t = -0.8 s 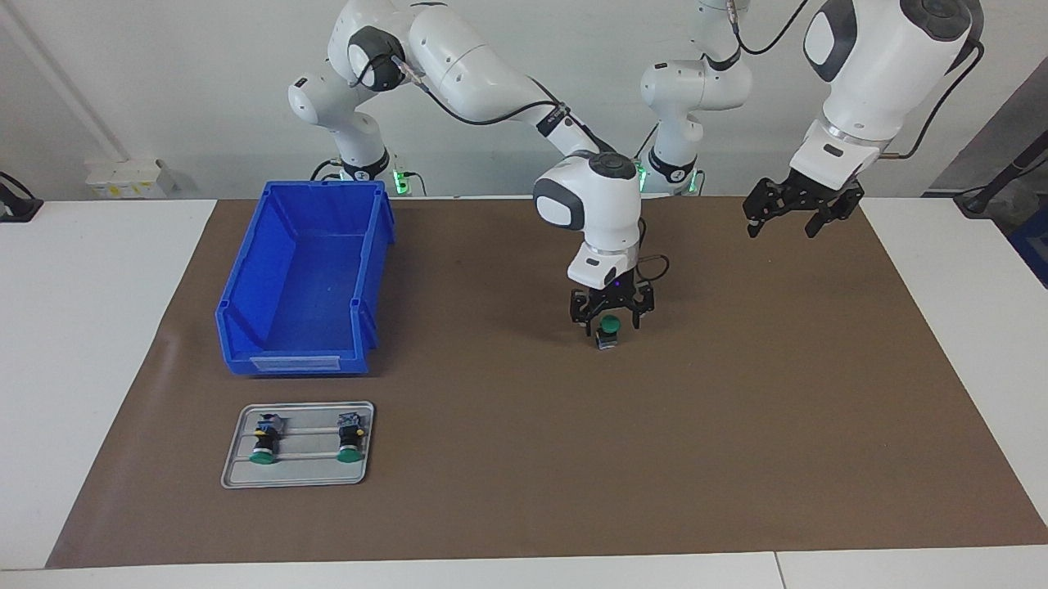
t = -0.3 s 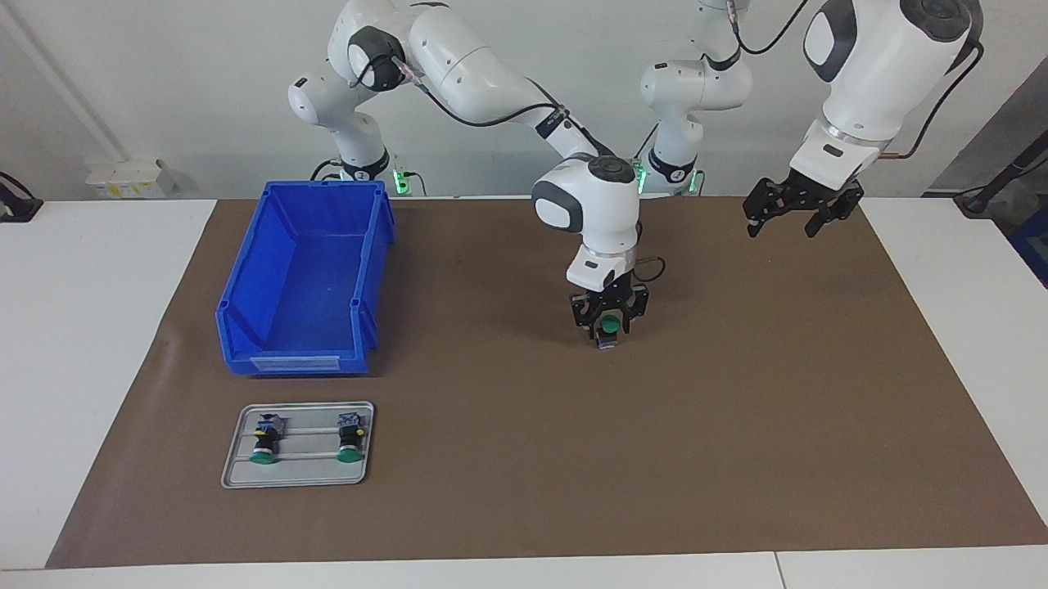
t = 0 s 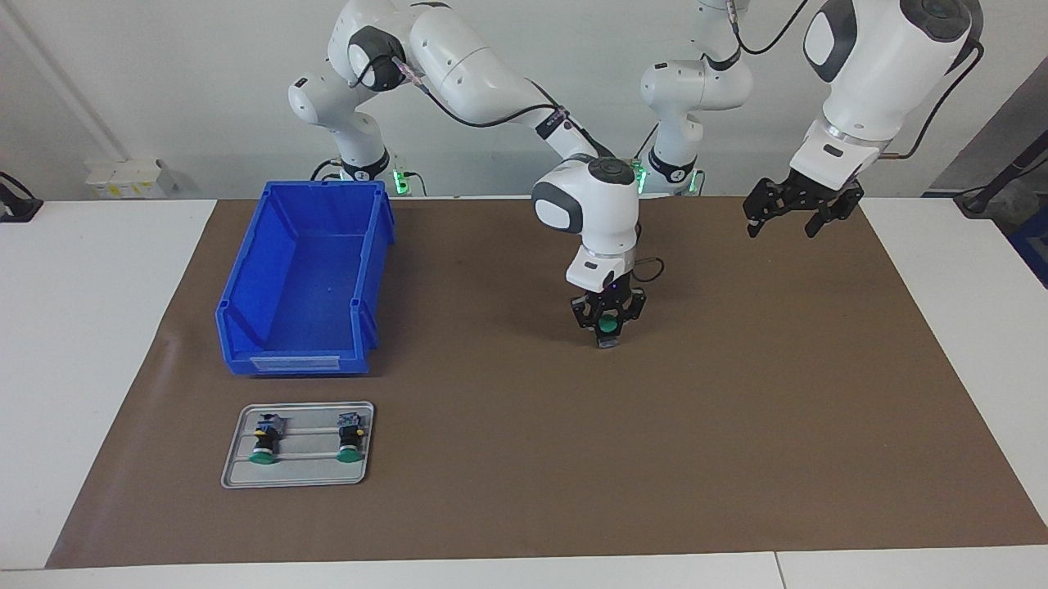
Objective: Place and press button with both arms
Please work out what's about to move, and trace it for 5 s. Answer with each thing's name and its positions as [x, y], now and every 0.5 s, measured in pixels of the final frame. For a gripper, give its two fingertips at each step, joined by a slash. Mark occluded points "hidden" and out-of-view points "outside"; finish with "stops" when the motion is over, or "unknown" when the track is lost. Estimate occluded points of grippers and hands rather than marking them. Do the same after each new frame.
green push button: [608, 332] [603, 320] [491, 305] [374, 290] [303, 294] [306, 302] [310, 311] stops
robot's right gripper: [597, 338]/[616, 335] [595, 327]/[612, 325] [469, 298]/[490, 298] [318, 290]/[339, 290] [293, 299]/[311, 299] [299, 310]/[316, 310] [298, 318]/[320, 319] [272, 303]/[319, 306] [233, 245]/[286, 252] [205, 207]/[261, 215] [212, 212]/[268, 220]

